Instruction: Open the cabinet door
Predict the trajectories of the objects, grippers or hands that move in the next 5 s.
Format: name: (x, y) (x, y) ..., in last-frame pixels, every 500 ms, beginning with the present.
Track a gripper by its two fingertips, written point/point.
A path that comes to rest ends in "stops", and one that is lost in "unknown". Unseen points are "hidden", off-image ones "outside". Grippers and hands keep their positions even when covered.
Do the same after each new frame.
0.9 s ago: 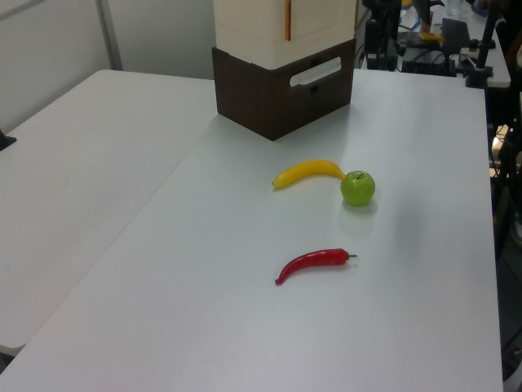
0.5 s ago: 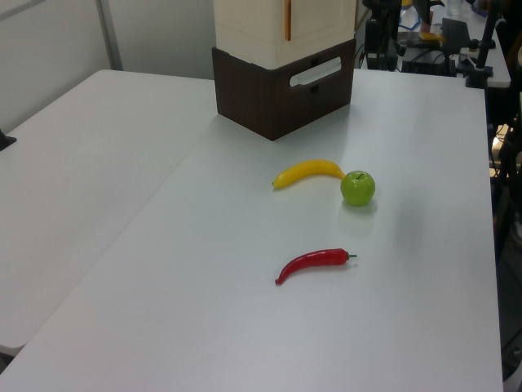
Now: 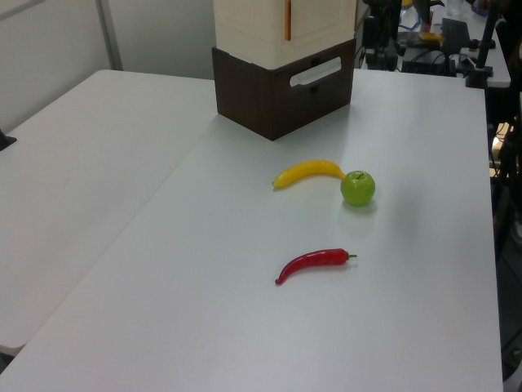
gripper: (382, 48)/(370, 64) (359, 27)/(339, 39) (332, 17)/(306, 26) (312, 13)/(286, 20) (303, 15)/(283, 21) (294, 22)/(286, 25) (290, 24)/(287, 25) (298, 25)/(294, 27) (313, 16)/(290, 23) outside outside

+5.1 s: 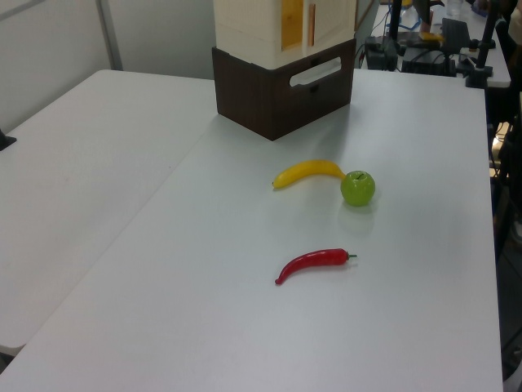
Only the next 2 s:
cream cabinet door with orange handle: (329, 20) (338, 21) (352, 21) (371, 21) (382, 20)
gripper: outside outside outside/(305, 9) (341, 23)/(320, 37) (343, 64)/(330, 81)

